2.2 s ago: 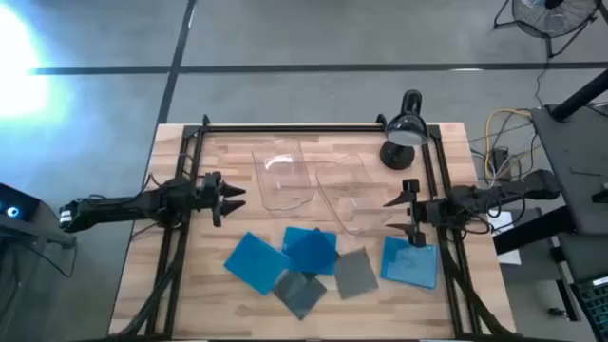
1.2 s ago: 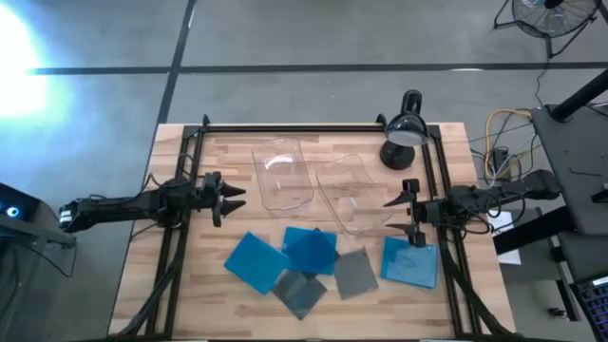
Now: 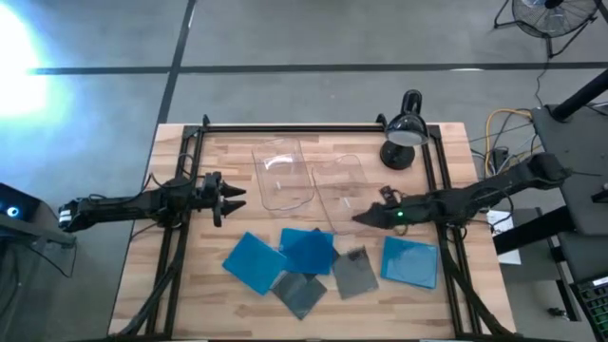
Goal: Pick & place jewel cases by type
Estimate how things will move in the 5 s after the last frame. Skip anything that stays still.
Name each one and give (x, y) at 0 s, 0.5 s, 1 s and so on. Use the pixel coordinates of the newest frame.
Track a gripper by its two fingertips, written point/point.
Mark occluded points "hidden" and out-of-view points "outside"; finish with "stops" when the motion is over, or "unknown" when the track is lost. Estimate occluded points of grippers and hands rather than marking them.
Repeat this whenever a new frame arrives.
blue jewel case: (306, 251) (306, 251) (306, 251) (306, 251) (306, 251) (307, 252) (310, 257) (312, 259) (314, 259) (329, 237) (350, 201)
black jewel case: (313, 254) (313, 254) (313, 254) (313, 254) (313, 254) (313, 254) (319, 250) (321, 255) (323, 256) (326, 256) (329, 257)
glossy gray jewel case: (355, 274) (355, 274) (355, 274) (355, 272) (354, 272) (354, 272) (353, 262) stops
glossy gray jewel case: (299, 291) (299, 291) (299, 291) (299, 291) (299, 291) (299, 292) (301, 294) (301, 294) (305, 297) (309, 301) (311, 303)
robot's left gripper: (246, 194)/(247, 203) (246, 193)/(248, 200) (248, 204)/(247, 203) (246, 225)/(249, 229) (266, 226)/(269, 234) (282, 234)/(285, 243) (283, 237)/(285, 247) (285, 237)/(287, 246) (288, 236)/(291, 246) (279, 222)/(283, 231) (265, 209)/(270, 218)
robot's right gripper: (350, 220)/(355, 222) (377, 243)/(390, 241) (342, 278)/(353, 277) (323, 275)/(333, 276) (317, 271)/(327, 273) (315, 262)/(325, 265) (316, 263)/(325, 264) (320, 276)/(328, 276) (320, 267)/(324, 267) (342, 260)/(343, 261) (355, 193)/(356, 193)

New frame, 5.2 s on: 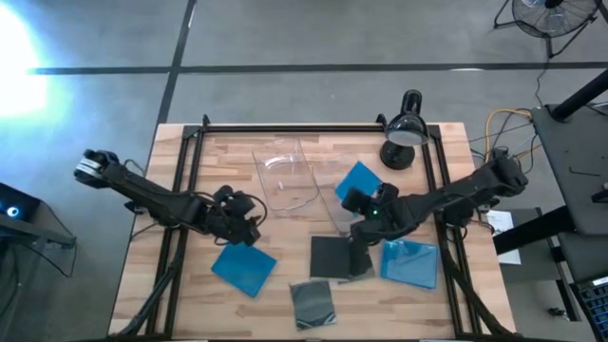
clear plastic bin: (348, 193) (346, 192) (344, 192) (343, 192) (343, 192) (344, 196) (350, 201) (359, 205) (365, 206) (354, 189) (347, 162)
blue jewel case: (359, 186) (351, 193) (342, 199) (343, 198) (343, 198) (345, 200) (350, 205) (357, 212) (361, 216) (352, 199) (344, 174)
blue jewel case: (244, 267) (244, 267) (244, 267) (244, 267) (254, 269) (265, 269) stops
black jewel case: (330, 257) (330, 257) (330, 257) (330, 257) (330, 257) (330, 262) (330, 268) (330, 271) stops
glossy gray jewel case: (352, 260) (352, 260) (352, 260) (352, 260) (352, 260) (353, 264) (355, 269) (358, 275) (360, 280) stops
robot's left gripper: (255, 205)/(261, 213) (246, 209)/(252, 217) (233, 218)/(238, 226) (215, 228)/(220, 236) (219, 260)/(226, 266) (246, 250)/(252, 253) (241, 247)/(246, 253) stops
robot's right gripper: (358, 200)/(359, 201) (347, 210)/(352, 213) (349, 227)/(356, 226) (321, 240)/(326, 233) (314, 236)/(320, 230) (307, 257)/(313, 250) (293, 276)/(301, 271) (329, 261)/(339, 254) (382, 278)/(393, 274) (370, 218)/(380, 216) (311, 260)/(321, 259)

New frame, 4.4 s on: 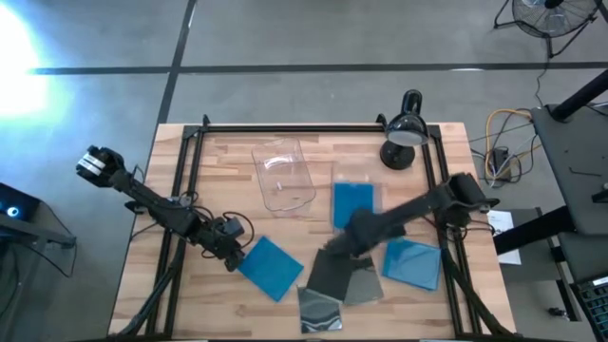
clear plastic bin: (356, 196) (347, 162) stops
blue jewel case: (353, 205) (344, 174) stops
blue jewel case: (270, 269) (270, 269) (270, 269) (264, 268) (259, 267) (254, 266) (258, 266) (273, 254) (315, 198) (346, 159) (346, 167)
robot's left gripper: (241, 247)/(245, 254) (241, 247)/(245, 254) (240, 256)/(243, 264) (240, 257)/(243, 264) (241, 259)/(244, 267) (232, 265)/(235, 273) (240, 264)/(243, 272) (244, 255)/(248, 263) stops
robot's right gripper: (368, 234)/(379, 231) (333, 248)/(343, 246) (289, 277)/(299, 277) (288, 283)/(298, 282) (290, 274)/(300, 274) (272, 261)/(282, 258) (257, 256)/(267, 254) (273, 259)/(274, 259) (338, 191)/(339, 191) (352, 164)/(352, 164) (343, 158)/(346, 161)

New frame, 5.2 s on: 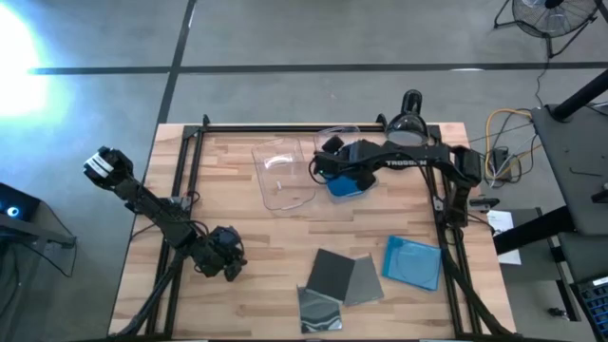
blue jewel case: (411, 263) (411, 263) (411, 263) (411, 263) (383, 251) (352, 234) (351, 234) (351, 234) (348, 232) (346, 234) (342, 236)
black jewel case: (331, 275) (331, 275) (331, 275) (331, 275) (325, 275) (317, 275) (317, 275) (317, 275) (317, 275) (316, 276) (307, 282)
glossy gray jewel case: (360, 280) (360, 280) (360, 280) (359, 280) (349, 282) (339, 282) (339, 282) (339, 282) (339, 282) (337, 282) (328, 285)
glossy gray jewel case: (319, 309) (319, 309) (319, 309) (319, 309) (315, 309) (310, 309) (310, 309) (310, 309) (309, 309) (306, 310) (295, 313)
robot's left gripper: (244, 256)/(248, 263) (244, 256)/(247, 264) (244, 257)/(247, 265) (244, 257)/(247, 265) (244, 257)/(247, 264) (252, 253)/(256, 259) (280, 236)/(283, 242) (308, 239)/(310, 249) (323, 228)/(325, 236) stops
robot's right gripper: (344, 158)/(348, 162) (352, 194)/(360, 194) (369, 225)/(377, 220) (409, 266)/(418, 262) (382, 264)/(389, 263) (361, 230)/(368, 229) (371, 227)/(378, 227) (364, 225)/(375, 223) (356, 222)/(367, 219) (347, 222)/(357, 216) (344, 225)/(353, 218)

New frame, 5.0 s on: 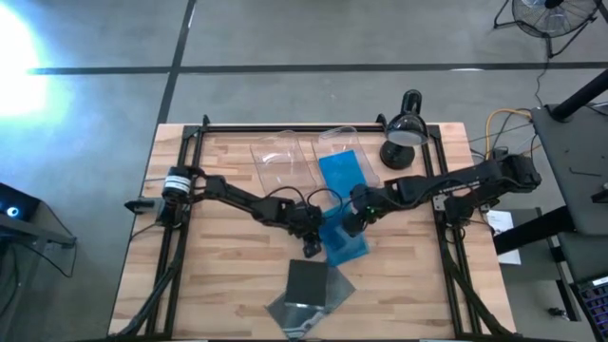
clear plastic bin: (282, 166) (282, 165) (282, 164) (282, 164) (282, 164) (282, 164) (282, 164) (280, 165) (264, 171) stops
clear plastic bin: (345, 165) (345, 165) (345, 165) (345, 165) (345, 165) (345, 165) (345, 165) (333, 168) (315, 170) stops
blue jewel case: (343, 176) (343, 176) (343, 176) (343, 176) (343, 176) (343, 176) (343, 176) (333, 178) (314, 181) stops
blue jewel case: (343, 175) (343, 175) (343, 175) (343, 175) (343, 175) (343, 175) (343, 175) (333, 177) (314, 181) stops
blue jewel case: (342, 236) (345, 233) (345, 233) (345, 232) (344, 233) (343, 202) (343, 162) (330, 165) (316, 166) (315, 168) (314, 171)
robot's left gripper: (319, 228)/(322, 237) (320, 225)/(324, 233) (321, 227)/(324, 236) (321, 229)/(325, 237) (322, 228)/(325, 236) (312, 232)/(315, 240) (290, 217)/(295, 226) (264, 226)/(270, 232) (256, 233)/(262, 238) stops
robot's right gripper: (344, 225)/(353, 218) (348, 217)/(355, 212) (360, 229)/(367, 225) (354, 230)/(361, 225) (345, 227)/(352, 223) (347, 237)/(348, 236) (351, 170)/(352, 169) (326, 172)/(327, 171) (315, 167)/(316, 167) (309, 168)/(316, 168) (329, 171)/(339, 167)

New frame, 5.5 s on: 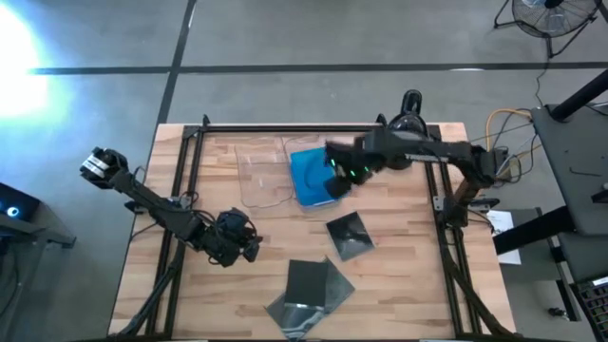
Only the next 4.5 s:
glossy gray jewel case: (328, 285) (328, 285) (328, 285) (328, 285) (316, 289) stops
glossy gray jewel case: (295, 313) (295, 313) (295, 313) (295, 313) (286, 319) stops
glossy black jewel case: (350, 236) (350, 236) (350, 236) (350, 236) (329, 237) (323, 234) stops
robot's left gripper: (257, 231)/(263, 237) (268, 237)/(272, 246) (285, 248)/(285, 249) (304, 244)/(304, 244) (306, 239)/(306, 239) (303, 236)/(303, 236) (298, 235)/(298, 235) (294, 235)/(294, 235) (294, 235)/(294, 235) (299, 236)/(299, 236)
robot's right gripper: (342, 190)/(351, 184) (377, 235)/(385, 232) (381, 230)/(381, 230) (374, 234)/(374, 234) (345, 238)/(345, 238) (341, 231)/(341, 231) (323, 228)/(324, 228) (318, 230)/(324, 228) (332, 230)/(342, 226) (338, 226)/(348, 226)

